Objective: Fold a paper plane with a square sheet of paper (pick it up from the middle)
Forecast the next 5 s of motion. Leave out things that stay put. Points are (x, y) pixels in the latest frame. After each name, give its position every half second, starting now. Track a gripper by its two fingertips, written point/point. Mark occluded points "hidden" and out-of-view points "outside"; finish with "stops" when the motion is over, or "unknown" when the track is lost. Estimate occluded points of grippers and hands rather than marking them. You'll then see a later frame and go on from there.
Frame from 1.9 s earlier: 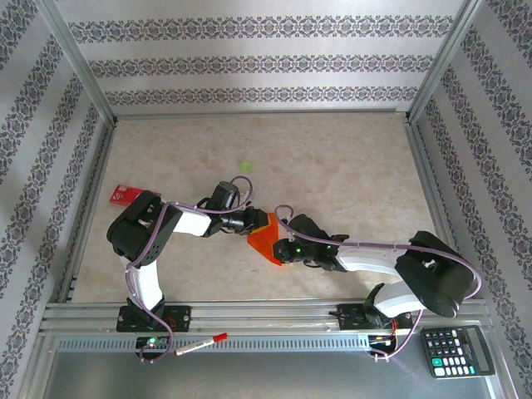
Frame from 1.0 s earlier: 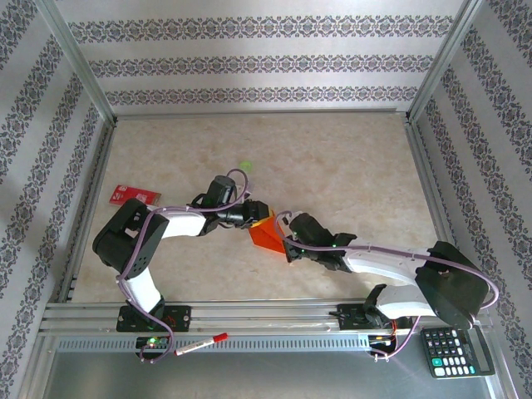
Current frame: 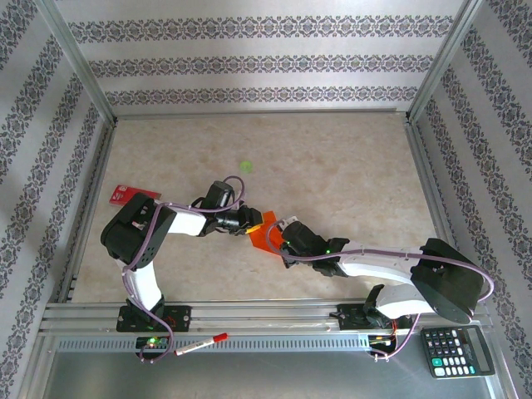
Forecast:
folded orange paper: (266, 234) (266, 234) (266, 236) (267, 239) (267, 239) (267, 238) (266, 235) (265, 233) (268, 231) (274, 230) (278, 230)
robot's right gripper: (285, 246)/(285, 246) (282, 248)/(283, 247) (280, 250)/(280, 250) (282, 254)/(282, 254) (283, 257)/(287, 256) (283, 260)/(285, 259) (282, 262)/(282, 262) (284, 251)/(284, 251) (286, 255)/(286, 255) (283, 259)/(283, 259) (285, 256)/(285, 256)

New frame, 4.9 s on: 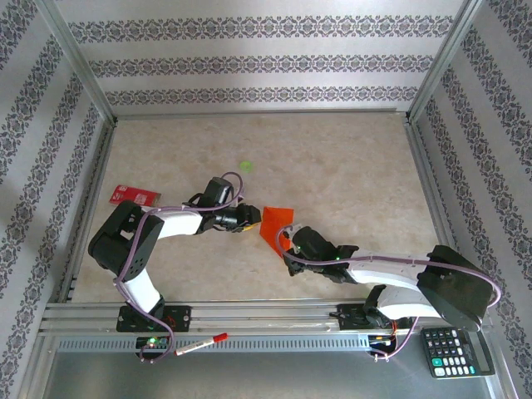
folded orange paper: (277, 230) (282, 230) (294, 229) (281, 231) (269, 233) stops
robot's left gripper: (257, 223)/(262, 220) (266, 230)/(271, 227) (281, 224)/(285, 222) (259, 216)/(263, 214) (262, 224)/(266, 223) (267, 228)/(271, 227) stops
robot's right gripper: (285, 256)/(285, 256) (286, 256)/(286, 256) (290, 254)/(290, 254) (270, 252)/(270, 252) (280, 256)/(280, 255) (285, 256)/(285, 256) (285, 254)/(288, 253) (283, 256)/(289, 253) (278, 249)/(285, 246) (283, 249)/(283, 249) (281, 250)/(281, 250)

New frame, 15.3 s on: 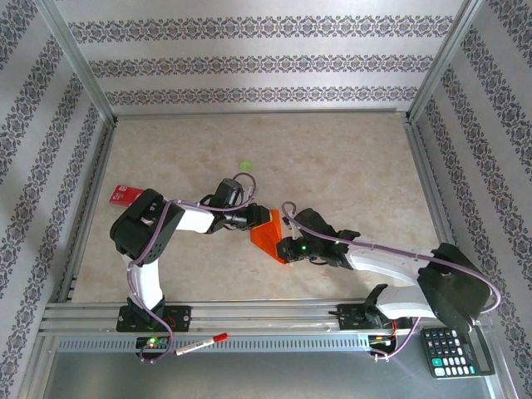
robot's left gripper: (267, 221)/(271, 220) (267, 221)/(271, 220) (267, 221)/(271, 220) (267, 221)/(271, 220) (267, 221)/(271, 220) (267, 222)/(271, 220) (266, 222)/(270, 221) (266, 222)/(270, 221) (266, 222)/(270, 221) (267, 226)/(270, 224) (270, 235)/(271, 235)
robot's right gripper: (277, 251)/(278, 250) (276, 251)/(276, 251) (278, 254)/(278, 254) (277, 256)/(277, 256) (276, 261)/(276, 261) (279, 266)/(279, 266) (282, 256)/(282, 256) (272, 252)/(272, 252) stops

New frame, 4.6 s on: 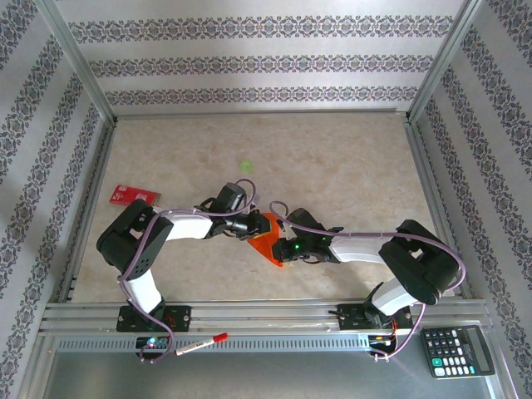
folded orange paper: (264, 235) (264, 235) (264, 235) (264, 235) (266, 236) (267, 236) (267, 236) (267, 236) (267, 236) (266, 235) (284, 224)
robot's left gripper: (269, 231)/(271, 230) (269, 234)/(270, 233) (260, 216)/(261, 216) (268, 226)/(270, 225) (269, 225)/(269, 225) (269, 225)/(269, 225) (269, 225)/(269, 225) (269, 225)/(269, 225) (269, 225)/(269, 225) (269, 224)/(269, 224) (265, 219)/(272, 216)
robot's right gripper: (273, 254)/(273, 254) (274, 254)/(274, 254) (273, 254)/(273, 254) (273, 254)/(273, 254) (272, 249)/(272, 249) (272, 255)/(272, 255) (279, 258)/(279, 258) (281, 245)/(288, 246) (280, 244)/(287, 246) (275, 242)/(281, 243) (289, 237)/(289, 237)

